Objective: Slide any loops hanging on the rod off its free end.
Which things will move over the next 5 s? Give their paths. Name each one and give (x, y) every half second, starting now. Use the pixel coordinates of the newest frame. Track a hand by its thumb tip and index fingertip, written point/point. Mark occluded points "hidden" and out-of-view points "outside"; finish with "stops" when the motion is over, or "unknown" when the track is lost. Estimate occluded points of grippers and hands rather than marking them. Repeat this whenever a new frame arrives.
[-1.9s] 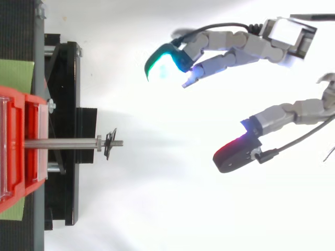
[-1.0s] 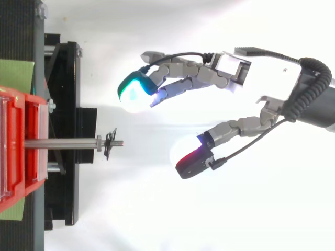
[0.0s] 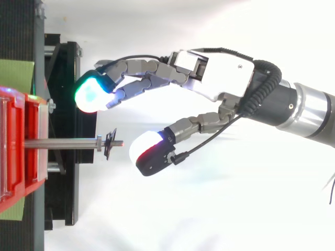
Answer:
robot hand with glowing fingertips: (133, 161)/(84, 109) (130, 171)/(83, 126) (124, 182)/(78, 140) (112, 178)/(70, 147) (110, 183)/(71, 156) (113, 184)/(75, 162) (117, 174)/(80, 154) (121, 171)/(84, 150) (125, 169)/(88, 147) (127, 174)/(86, 153) (125, 167)/(97, 158)

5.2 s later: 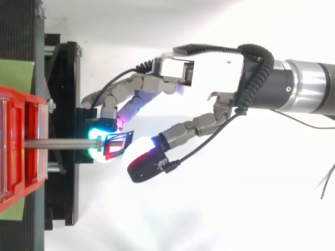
black rectangular loop: (117, 144) (130, 142) (138, 144) (177, 124) (199, 107) (199, 102) (203, 107) (204, 110) (205, 111) (207, 116) (207, 117)
black rectangular loop: (119, 145) (131, 144) (139, 145) (178, 125) (201, 107) (201, 101) (205, 108) (206, 112) (206, 113) (208, 118) (208, 121)
black rectangular loop: (120, 145) (132, 145) (140, 145) (179, 125) (203, 107) (204, 98) (207, 108) (208, 112) (207, 113) (208, 119) (209, 120)
robot hand with glowing fingertips: (125, 164)/(102, 161) (125, 161)/(109, 158) (133, 161)/(116, 157) (173, 143)/(158, 138) (198, 128)/(186, 125) (202, 123)/(191, 125) (203, 127)/(193, 126) (202, 127)/(194, 127) (203, 131)/(194, 128) (204, 134)/(194, 130) (199, 124)/(195, 131)

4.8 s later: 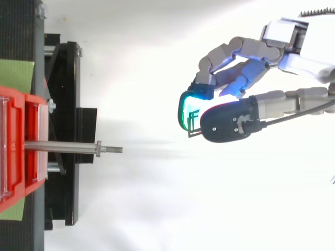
black rectangular loop: (207, 116) (208, 120) (210, 124) (210, 125) (212, 125) (210, 129) (209, 131) (211, 132) (212, 134) (213, 137) (214, 140)
black rectangular loop: (208, 119) (209, 123) (211, 128) (212, 128) (213, 129) (213, 131) (212, 133) (212, 136) (212, 139) (214, 147) (214, 153)
black rectangular loop: (208, 119) (210, 122) (212, 125) (213, 125) (214, 124) (214, 127) (214, 130) (215, 131) stops
robot hand with glowing fingertips: (199, 121)/(195, 131) (200, 128)/(196, 132) (200, 135)/(197, 134) (201, 136)/(197, 133) (200, 131)/(198, 135) (200, 135)/(196, 136) (201, 141)/(195, 137) (200, 141)/(197, 139) (200, 147)/(198, 142) (198, 143)/(197, 145) (198, 144)/(197, 147)

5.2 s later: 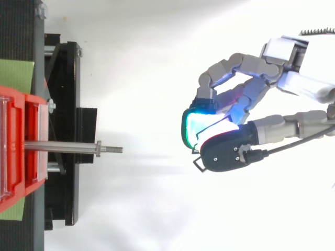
black rectangular loop: (213, 153) (213, 155) (211, 156) (212, 157) (199, 154) (149, 142) stops
black rectangular loop: (216, 134) (217, 140) (215, 142) (215, 143) (207, 138) (181, 118) stops

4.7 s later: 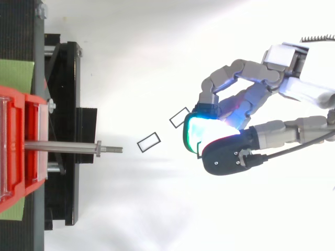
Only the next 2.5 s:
black rectangular loop: (215, 144) (213, 147) (210, 155) stops
robot hand with glowing fingertips: (200, 153)/(198, 152) (198, 157)/(196, 155) (197, 168)/(192, 163) (196, 172)/(192, 165) stops

